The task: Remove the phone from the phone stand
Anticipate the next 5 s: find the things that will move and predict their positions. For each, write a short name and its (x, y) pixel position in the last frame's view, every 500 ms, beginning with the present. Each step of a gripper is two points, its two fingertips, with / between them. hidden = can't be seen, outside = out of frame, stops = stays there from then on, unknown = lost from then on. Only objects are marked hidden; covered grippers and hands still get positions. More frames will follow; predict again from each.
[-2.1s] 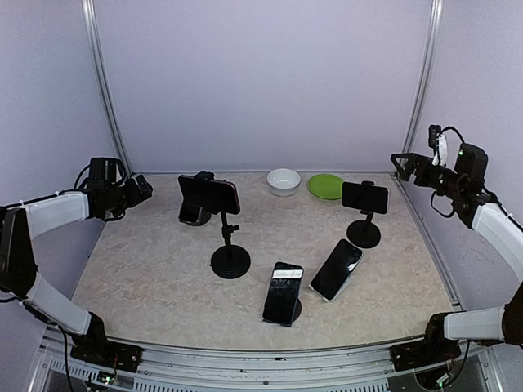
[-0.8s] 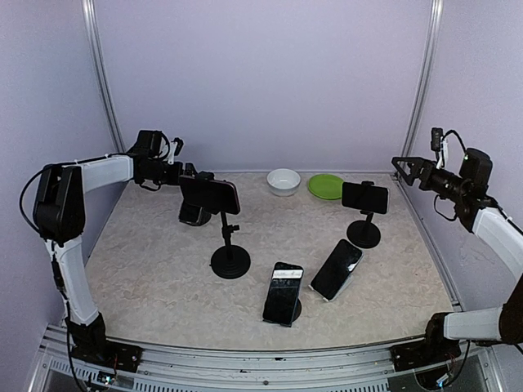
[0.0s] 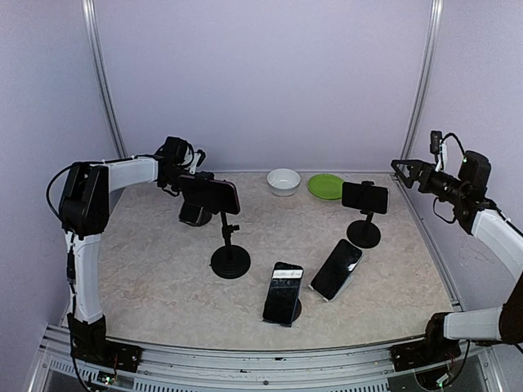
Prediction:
black phone with pale edge: (193, 206) (193, 206) (188, 196) (169, 207) (147, 237) (140, 256) (142, 264) stops
robot's left gripper: (192, 188)/(214, 192) (193, 191)/(212, 195) (188, 184)/(208, 186) (156, 185)/(176, 184) (138, 225)/(160, 224) (133, 246)/(156, 246) (135, 254)/(157, 256) (135, 255)/(162, 258) (141, 235)/(168, 235) (165, 196)/(190, 196) (181, 202)/(206, 204)

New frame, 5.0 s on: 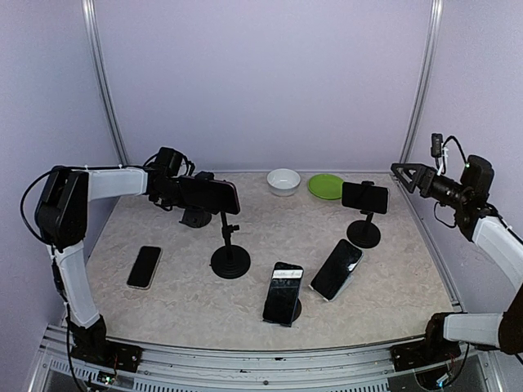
small dark phone stand: (196, 213) (196, 213) (186, 212) (166, 214) (164, 223) stops
robot's left gripper: (180, 202)/(206, 204) (186, 207)/(207, 210) (179, 207)/(197, 209) (156, 208)/(174, 209) (155, 217)/(172, 219) (148, 202)/(175, 206) (127, 164)/(159, 170) (123, 159)/(154, 169) (141, 166)/(171, 192) (151, 176)/(180, 211) (167, 197)/(191, 238)
robot's right gripper: (393, 166)/(405, 168) (394, 161)/(407, 163) (394, 163)/(406, 165) (391, 163)/(403, 164) (377, 155)/(387, 149) (353, 164)/(359, 152) (318, 197)/(322, 178) (263, 235)/(268, 209) (235, 223)/(240, 200) (222, 221)/(226, 202) (216, 218)/(217, 210)

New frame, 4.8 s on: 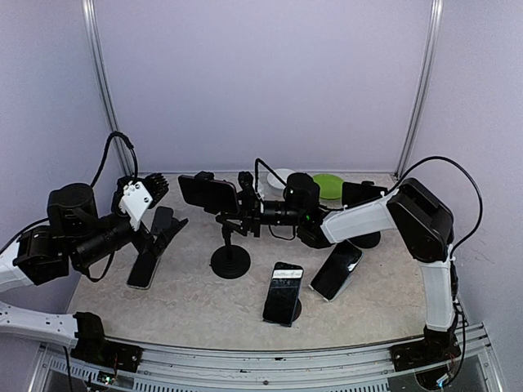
robot's left gripper: (158, 183)/(186, 221) (171, 194)/(192, 236) (180, 186)/(197, 227) (187, 180)/(202, 219) (199, 177)/(211, 218) (201, 172)/(212, 212) (203, 172)/(215, 210) (199, 175)/(223, 210) (197, 185)/(228, 205) (199, 186)/(230, 195) (196, 189)/(228, 199)
robot's right gripper: (217, 220)/(220, 205) (216, 215)/(216, 213) (215, 217)/(216, 214) (216, 218)/(217, 215) (216, 218)/(217, 215) (217, 218)/(217, 215) (217, 217)/(218, 214) stops

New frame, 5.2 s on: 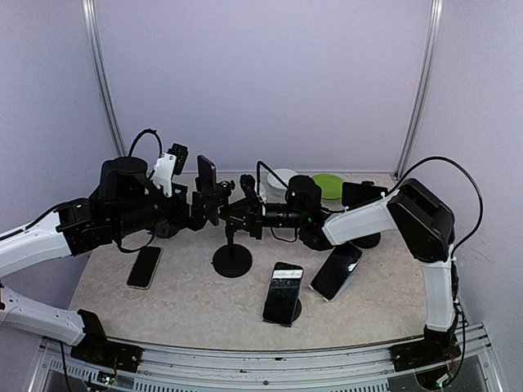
robot's left gripper: (188, 190)/(218, 200) (195, 196)/(222, 212) (192, 204)/(217, 222) (204, 204)/(228, 220) (207, 202)/(225, 215) (207, 204)/(227, 217) (205, 203)/(225, 216) (206, 204)/(227, 217) (206, 204)/(228, 217) (204, 202)/(226, 214) (202, 202)/(223, 213)
robot's right gripper: (220, 216)/(220, 213) (220, 219)/(220, 216) (221, 220)/(221, 217) (221, 221)/(221, 218) (222, 224)/(222, 216) (233, 227)/(238, 204) (243, 213)/(251, 195) (224, 219)/(234, 204) (216, 208)/(226, 199) (218, 204)/(224, 199) (220, 204)/(227, 198)

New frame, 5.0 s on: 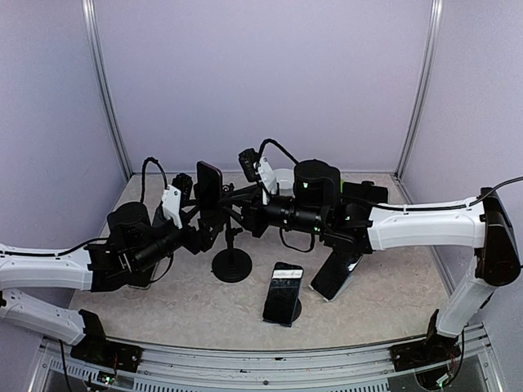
black phone with purple edge: (210, 196) (212, 197) (227, 209) (201, 198) (170, 224) (177, 252) (191, 265) (196, 272) stops
tall black clamp phone stand: (228, 236) (229, 235) (230, 234) (229, 234) (229, 232) (235, 225) (236, 221) (238, 217) (234, 212) (223, 207) (209, 203)
robot's left gripper: (202, 202)/(223, 213) (205, 203)/(224, 215) (226, 215)/(239, 233) (202, 205)/(216, 221) (161, 238)/(182, 237) (166, 264)/(189, 263) (179, 276)/(202, 276) (185, 280)/(209, 282) (179, 264)/(211, 263) (153, 241)/(183, 234) (150, 242)/(180, 236)
robot's right gripper: (220, 204)/(227, 198) (225, 203)/(231, 198) (228, 200)/(233, 195) (225, 199)/(231, 194) (228, 192)/(234, 187) (231, 186)/(237, 182) (231, 182)/(236, 177) (231, 179)/(237, 174) (225, 176)/(230, 171) (206, 169)/(211, 164) (191, 165)/(196, 161)

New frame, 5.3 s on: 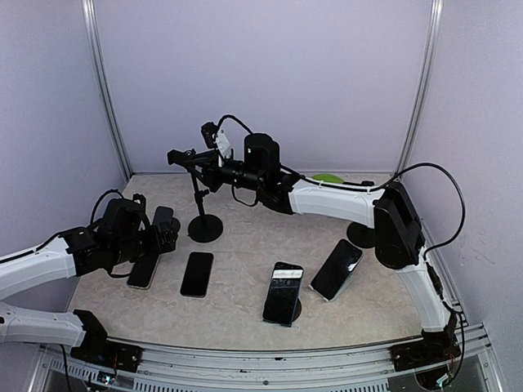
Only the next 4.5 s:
robot's left gripper: (146, 241)/(176, 234) (144, 241)/(174, 235) (148, 241)/(177, 235) (157, 241)/(187, 237) (172, 226)/(203, 227) (217, 239)/(254, 250) (262, 273)/(298, 282) (272, 275)/(308, 284) (268, 277)/(301, 284) (273, 277)/(300, 282)
robot's right gripper: (187, 164)/(192, 159) (189, 161)/(194, 157) (187, 166)/(205, 152) (205, 164)/(227, 145) (263, 181)/(288, 159) (326, 181)/(353, 162) (336, 202)/(362, 184) stops

